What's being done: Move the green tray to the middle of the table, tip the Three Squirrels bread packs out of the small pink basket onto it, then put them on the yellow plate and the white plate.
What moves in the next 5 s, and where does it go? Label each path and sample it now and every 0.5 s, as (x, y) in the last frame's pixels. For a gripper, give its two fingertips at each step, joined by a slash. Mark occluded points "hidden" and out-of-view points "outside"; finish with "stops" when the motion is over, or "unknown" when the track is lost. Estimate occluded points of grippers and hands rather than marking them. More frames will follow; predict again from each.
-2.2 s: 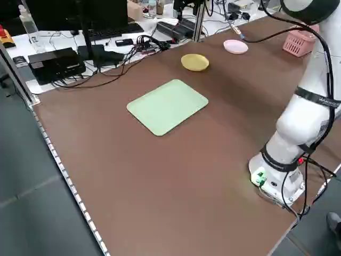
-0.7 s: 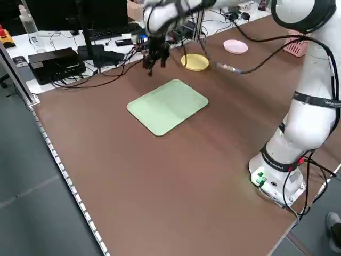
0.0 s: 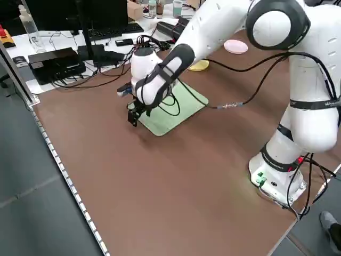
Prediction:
green tray: (167, 107) (167, 107) (168, 107) (176, 104) (207, 95) (238, 85) (244, 81) (250, 78) (253, 77) (251, 81) (251, 81)
robot's left gripper: (148, 116)/(136, 126) (148, 118)/(137, 126) (144, 123)/(143, 124) (151, 124)/(150, 124) (181, 122)/(180, 122) (218, 92)/(217, 92) (238, 72)/(237, 72) (239, 79)/(239, 79) (237, 80)/(235, 82) (228, 58)/(219, 65) (188, 32)/(177, 38)
robot's right gripper: outside outside outside outside outside outside outside (309, 7)/(303, 9) (307, 23)/(301, 25) (302, 33)/(296, 35) (300, 38)/(296, 40)

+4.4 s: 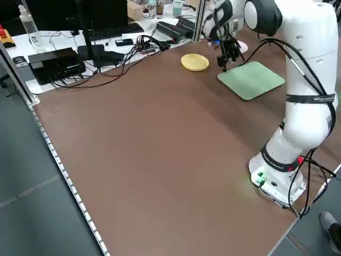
pink basket: hidden hidden (302, 41) (301, 36) (300, 32) (296, 30) (287, 30) (278, 31) (269, 34) (259, 40) (256, 47)
robot's left gripper: (233, 65)/(224, 71) (192, 35)/(182, 41) (179, 27)/(169, 32) (180, 28)/(170, 33) (183, 19)/(173, 26) (193, 22)/(180, 27) (189, 16)/(175, 21) (189, 12)/(175, 17) (190, 12)/(176, 17) (191, 16)/(177, 21) (192, 16)/(179, 21)
robot's right gripper: (303, 31)/(297, 34) (300, 37)/(296, 39) (298, 40)/(297, 40) (298, 40)/(297, 40) (297, 34)/(297, 34) (296, 20)/(295, 20) (288, 14)/(288, 14) (282, 9)/(282, 8) (274, 14)/(274, 12) (267, 20)/(267, 19) (261, 27)/(261, 26)

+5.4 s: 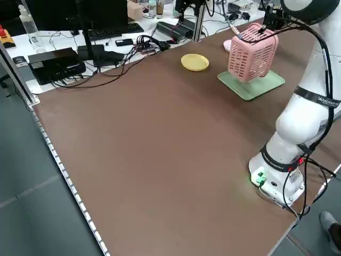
pink basket: (253, 52) (248, 55) (246, 56) (247, 58) (247, 59) (248, 60) (252, 60) (255, 59) (258, 57) (255, 53) (253, 49)
robot's right gripper: (260, 34)/(261, 33) (255, 37)/(256, 36) (256, 34)/(257, 33) (257, 39)/(258, 38) (261, 40)/(262, 39) (262, 40)/(263, 39) (268, 38)/(269, 37) (271, 41)/(272, 40) (275, 37)/(276, 36) (283, 31)/(284, 30) (278, 33)/(279, 32)

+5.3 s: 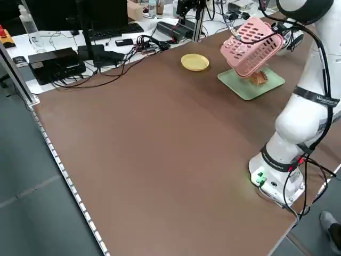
pink basket: (251, 47) (248, 46) (245, 45) (242, 47) (244, 45) (251, 33) (258, 25) (272, 29) (284, 32) (293, 33) (303, 34)
robot's left gripper: (196, 20)/(183, 24) (198, 20)/(184, 24) (198, 20)/(184, 25) (198, 21)/(184, 25) (198, 21)/(184, 25) (204, 26)/(190, 31) (222, 37)/(209, 40) (234, 56)/(222, 58) (238, 55)/(226, 59) (240, 61)/(229, 66) (246, 70)/(234, 73)
robot's right gripper: (273, 30)/(274, 29) (266, 28)/(267, 27) (264, 27)/(265, 26) (262, 30)/(264, 29) (260, 24)/(261, 23) outside outside (282, 9)/(282, 8) (293, 18)/(293, 17) (302, 23)/(302, 23) (303, 27)/(302, 27)

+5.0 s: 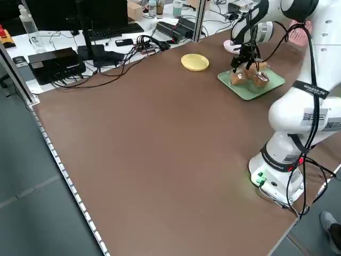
pink basket: (303, 34) (301, 37) (300, 41) stops
wrapped bread pack: (238, 78) (238, 78) (238, 78) (239, 79) (240, 80) (241, 82) (246, 84) (244, 86) (243, 87) stops
robot's left gripper: (246, 70)/(234, 73) (241, 71)/(229, 74) (241, 74)/(229, 76) (241, 76)/(229, 79) (241, 79)/(230, 82) (243, 81)/(231, 84) (248, 82)/(237, 86) (248, 84)/(238, 88) (238, 67)/(227, 71) (238, 52)/(227, 56) (249, 57)/(240, 62)
robot's right gripper: (303, 27)/(302, 27) (301, 36)/(300, 36) (300, 39)/(299, 40) (300, 36)/(296, 37) (307, 6)/(302, 6) outside outside stops

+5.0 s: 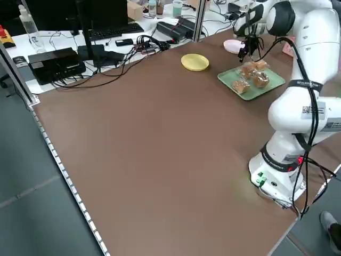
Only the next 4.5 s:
wrapped bread pack: (241, 86) (241, 86) (241, 86) (241, 87) (242, 87) (243, 88) (245, 89) stops
wrapped bread pack: (248, 70) (248, 71) (249, 72) (249, 74) (247, 76) (243, 77) (239, 77) (234, 78) stops
robot's left gripper: (249, 57)/(240, 62) (249, 59)/(240, 65) (251, 64)/(242, 70) (250, 71)/(241, 76) (246, 76)/(236, 80) (235, 77)/(226, 80) (230, 77)/(220, 79) (224, 70)/(213, 71) (232, 66)/(221, 68) (266, 58)/(254, 61)

